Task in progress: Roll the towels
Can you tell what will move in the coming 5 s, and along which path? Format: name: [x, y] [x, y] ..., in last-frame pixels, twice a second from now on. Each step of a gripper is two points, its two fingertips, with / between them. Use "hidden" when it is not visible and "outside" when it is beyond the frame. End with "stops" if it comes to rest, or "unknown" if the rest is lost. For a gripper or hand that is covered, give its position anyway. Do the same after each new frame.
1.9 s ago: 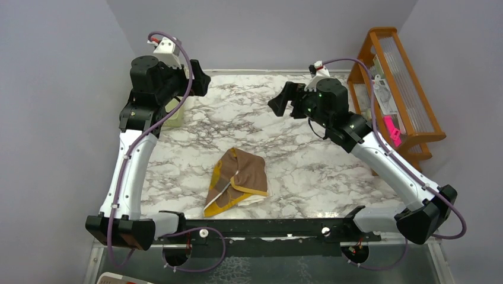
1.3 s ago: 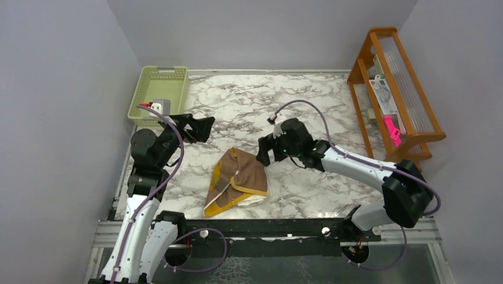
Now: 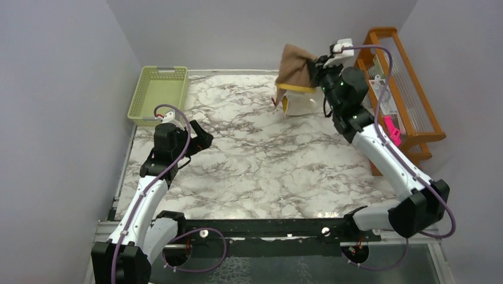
brown and yellow bear towel: [296, 72] [291, 91] [290, 97] [290, 97] [290, 97] [289, 92] [277, 96] [244, 143] [229, 166] stops
cream white towel: [299, 99] [309, 109] [311, 111] [311, 111] [311, 111] [311, 111] [311, 111] [310, 109] [315, 105] [321, 105] [321, 103]
robot's left gripper: [194, 143]/[212, 136] [198, 144]/[216, 137] [201, 147]/[219, 140] [202, 144]/[219, 138] [203, 144]/[220, 137] [203, 143]/[220, 137] [197, 133]/[216, 128] [203, 141]/[219, 135] [203, 144]/[220, 136] [197, 151]/[214, 143] [177, 151]/[195, 143]
robot's right gripper: [309, 60]/[310, 60] [294, 81]/[315, 80] [292, 87]/[312, 84] [299, 87]/[300, 87] [291, 88]/[310, 83] [300, 88]/[301, 87] [254, 79]/[256, 77] [299, 78]/[319, 75] [297, 95]/[303, 94] [292, 100]/[310, 96] [276, 179]/[287, 172]

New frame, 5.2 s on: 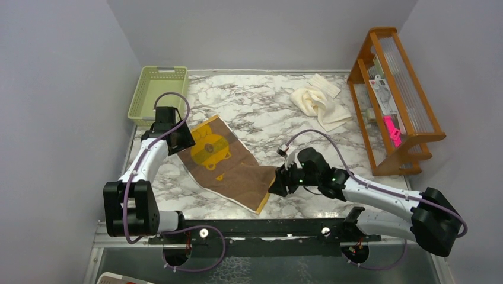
brown and yellow bear towel: [229, 166] [229, 166] [229, 166] [229, 166] [232, 161] [237, 146] [238, 140] [240, 140] [250, 141] stops
robot's left gripper: [180, 149]/[193, 144] [195, 146]/[206, 140] [205, 129]/[216, 124] [207, 128]/[217, 125] [203, 128]/[214, 125] [196, 129]/[206, 123] [186, 122]/[201, 112] [187, 158]/[201, 149] [187, 148]/[201, 140] [193, 120]/[212, 115] [194, 122]/[205, 120]
robot's right gripper: [269, 189]/[274, 183] [271, 179]/[278, 173] [277, 172]/[293, 172] [274, 171]/[287, 178] [277, 170]/[277, 171] [286, 114]/[294, 114] [277, 138]/[287, 136] [288, 154]/[288, 154] [296, 163]/[303, 166] [286, 113]/[298, 116] [283, 117]/[295, 120]

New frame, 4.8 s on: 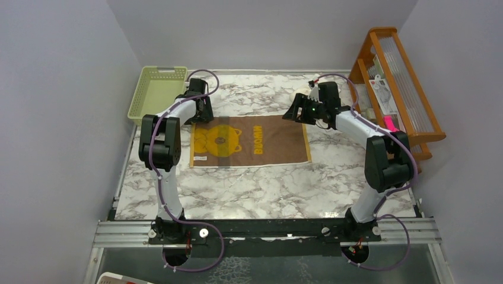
robot's left gripper: [191, 124]/[207, 121] [197, 118]/[197, 117] [193, 121]/[205, 117] [194, 119]/[206, 115] [203, 117]/[211, 114] [205, 115]/[211, 114] [206, 114]/[206, 114] [200, 115]/[201, 115] [199, 118]/[200, 118] stops
robot's right gripper: [283, 117]/[295, 120] [284, 116]/[296, 119] [276, 128]/[287, 129] [294, 137]/[304, 141] [297, 139]/[307, 142] [298, 141]/[308, 145] [300, 135]/[313, 139] [297, 109]/[309, 112] [295, 109]/[307, 111] [296, 117]/[307, 119] [300, 118]/[309, 118]

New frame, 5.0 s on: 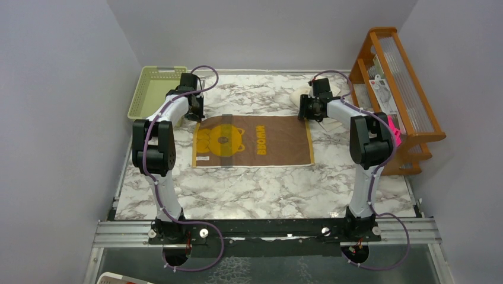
brown and yellow bear towel: [253, 140] [253, 140] [253, 140] [253, 124] [257, 127] [258, 132] [258, 135] [259, 136] [261, 136] [241, 137] [233, 137]
robot's left gripper: [199, 120]/[199, 120] [199, 121]/[199, 121] [198, 120]/[199, 120] [195, 104]/[195, 104] [198, 107]/[198, 107] [198, 124]/[198, 124] [193, 141]/[211, 135] [197, 137]/[207, 133] [207, 141]/[209, 140] [192, 140]/[192, 140] [192, 123]/[192, 123]
robot's right gripper: [299, 118]/[308, 118] [301, 119]/[309, 119] [300, 120]/[301, 120] [302, 94]/[303, 94] [314, 109]/[315, 110] [316, 124]/[317, 125] [314, 127]/[326, 130] [316, 118]/[328, 121] [314, 121]/[326, 124] [309, 126]/[321, 129] [303, 128]/[316, 131]

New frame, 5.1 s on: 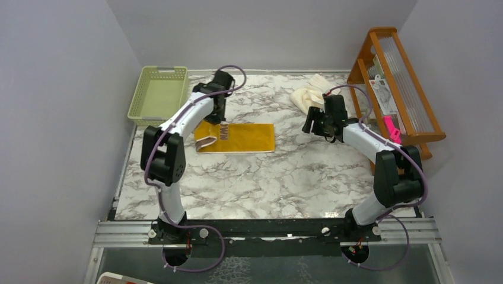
brown and yellow bear towel: [233, 137] [247, 136] [247, 137] [244, 137] [248, 135] [253, 133] [251, 133] [249, 132] [249, 132] [249, 132] [248, 136]
robot's left gripper: [213, 123]/[213, 123] [256, 123]/[257, 123] [253, 135]/[268, 138] [230, 111]/[242, 109] [228, 138]/[233, 136] [249, 160]/[253, 159] [229, 127]/[239, 123] [208, 147]/[220, 140] [211, 150]/[222, 144] stops
robot's right gripper: [303, 129]/[316, 132] [303, 128]/[317, 131] [302, 128]/[316, 131] [268, 128]/[280, 127] [255, 140]/[266, 139] [245, 120]/[256, 117] [256, 116]/[268, 107] [250, 169]/[253, 150] [241, 160]/[242, 148] [241, 160]/[241, 152] [241, 161]/[241, 160]

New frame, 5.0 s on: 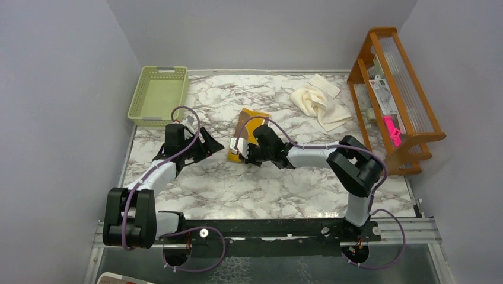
brown and yellow bear towel: [248, 137] [244, 147] [245, 148] [246, 148] [247, 146] [247, 145] [248, 144] [247, 145] stops
robot's left gripper: [212, 152]/[223, 146] [215, 152]/[225, 147] [225, 148]/[225, 148] [238, 160]/[238, 160] [234, 160]/[234, 160] [235, 158]/[235, 158] [235, 158]/[235, 158] [235, 158]/[235, 158] [228, 148]/[233, 145] [221, 141]/[229, 139] [223, 144]/[230, 142]
robot's right gripper: [241, 161]/[241, 160] [236, 165]/[236, 164] [237, 161]/[237, 161] [241, 163]/[241, 163] [241, 163]/[242, 163] [246, 164]/[249, 152] [239, 172]/[240, 160] [242, 170]/[242, 164] [240, 166]/[241, 165] [240, 156]/[241, 156] [245, 160]/[245, 160]

